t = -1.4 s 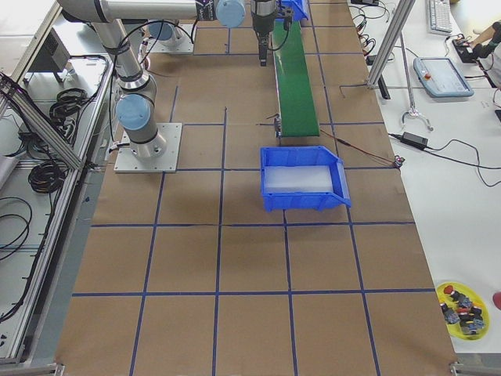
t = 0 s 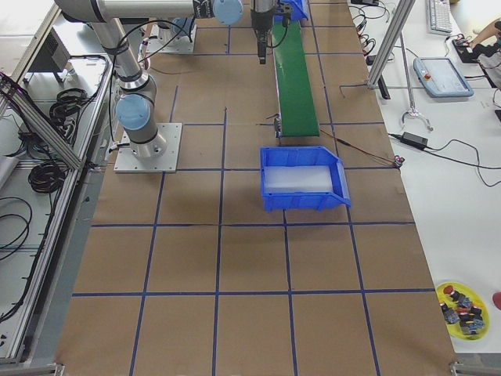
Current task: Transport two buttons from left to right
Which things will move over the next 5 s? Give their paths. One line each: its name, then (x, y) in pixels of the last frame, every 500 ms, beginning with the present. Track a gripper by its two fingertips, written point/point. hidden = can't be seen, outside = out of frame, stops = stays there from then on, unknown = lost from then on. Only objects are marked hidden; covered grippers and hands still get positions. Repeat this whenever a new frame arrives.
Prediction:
robot's left gripper: outside outside outside/(263, 6) (263, 4)/(263, 12) (263, 8)/(262, 14) (264, 7)/(264, 10) outside outside (279, 13)/(281, 16) (285, 24)/(287, 27) (286, 28)/(288, 32)

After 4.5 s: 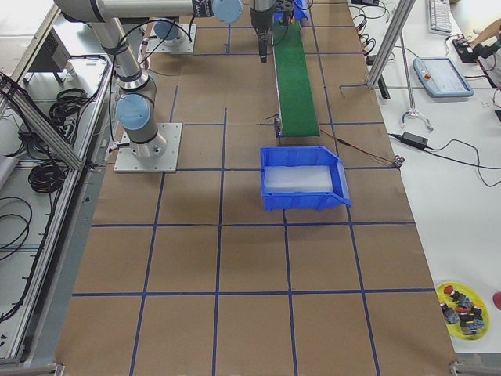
yellow-capped push button: hidden (288, 28) (288, 30) (289, 33) (289, 35) (290, 38) (290, 41) (290, 44) (291, 47) (291, 50) (291, 53)
robot's left gripper: (285, 23)/(287, 27) (286, 28)/(288, 32) (288, 19)/(292, 28) (287, 4)/(290, 13) outside outside outside outside/(280, 4) (277, 4)/(278, 11) stops

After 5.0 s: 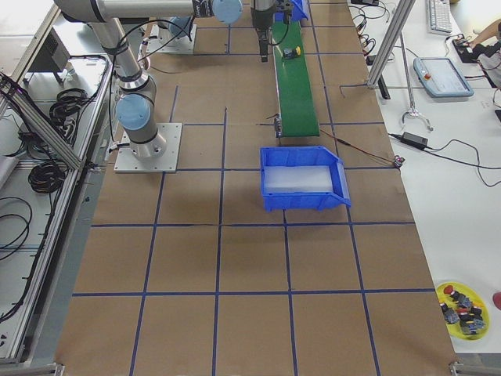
yellow-capped push button: (291, 53) (292, 56) (293, 58) (293, 62) (294, 65) (294, 68) (295, 71) (295, 74) (296, 77) (297, 80) (297, 83)
robot's left gripper: (277, 8)/(278, 14) (279, 9)/(280, 12) outside/(283, 0) outside outside outside (288, 12)/(289, 15) (286, 24)/(287, 28) (285, 25)/(285, 29) (286, 15)/(287, 24) outside/(281, 9)

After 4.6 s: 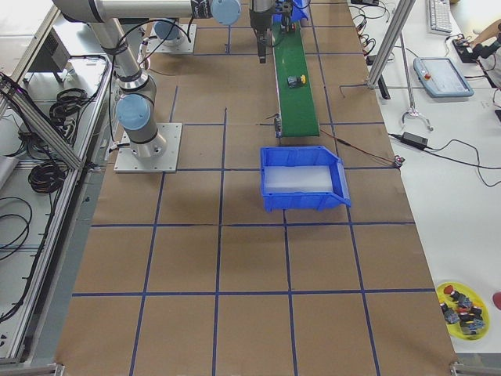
yellow-capped push button: (297, 81) (297, 84) (297, 87) (298, 91) (299, 95) (299, 98) (300, 100) (304, 97) (302, 132) (298, 157) (291, 166)
red-capped push button: (288, 28) hidden hidden hidden hidden hidden hidden hidden hidden (291, 52) (292, 55)
robot's left gripper: (286, 12)/(287, 21) outside/(279, 7) outside/(271, 3) outside/(269, 0) stops
robot's right gripper: (264, 49)/(263, 63) (277, 55)/(277, 70) (302, 67)/(303, 82) (305, 79)/(306, 94) (301, 81)/(302, 96) (296, 91)/(297, 106) (296, 101)/(296, 107) (303, 99)/(304, 106) (306, 134)/(307, 142) (290, 160)/(290, 169) (281, 172)/(282, 181)

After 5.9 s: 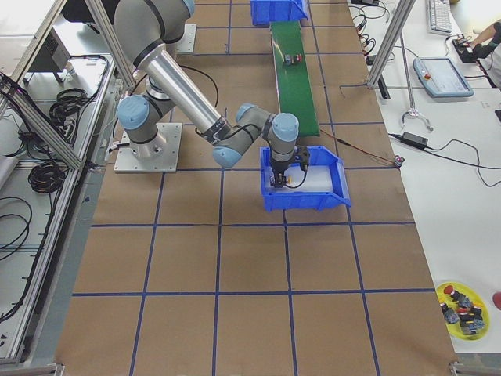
red-capped push button: (293, 60) hidden hidden hidden hidden (295, 74) (295, 75) (296, 78) (296, 80) (297, 83) (298, 86)
robot's right gripper: (277, 176)/(278, 188) (284, 169)/(285, 188) (295, 146)/(295, 165) (288, 97)/(286, 114) (284, 69)/(282, 85) (285, 62)/(284, 76) (286, 66)/(285, 81) (287, 71)/(286, 85) (288, 71)/(287, 86) (289, 71)/(288, 86) (292, 73)/(291, 88)

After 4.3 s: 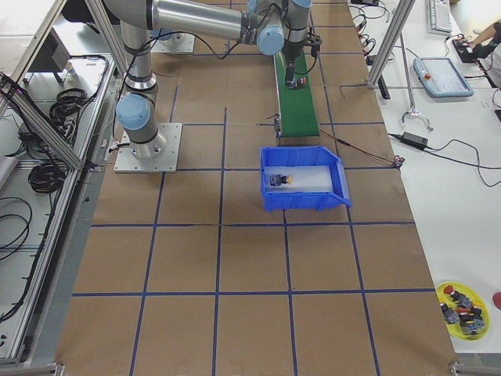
red-capped push button: (297, 82) (297, 85) (298, 88) (298, 91) (299, 94) (299, 97) (300, 101) (305, 118) (312, 138) (319, 159) (315, 172)
robot's right gripper: (289, 71)/(287, 86) (290, 72)/(289, 87) (297, 78)/(296, 92) (302, 82)/(301, 97) (303, 87)/(303, 102) (301, 93)/(301, 107) (296, 100)/(296, 109) (301, 98)/(301, 104) (318, 117)/(319, 125) (316, 156)/(318, 164) (310, 173)/(312, 182)

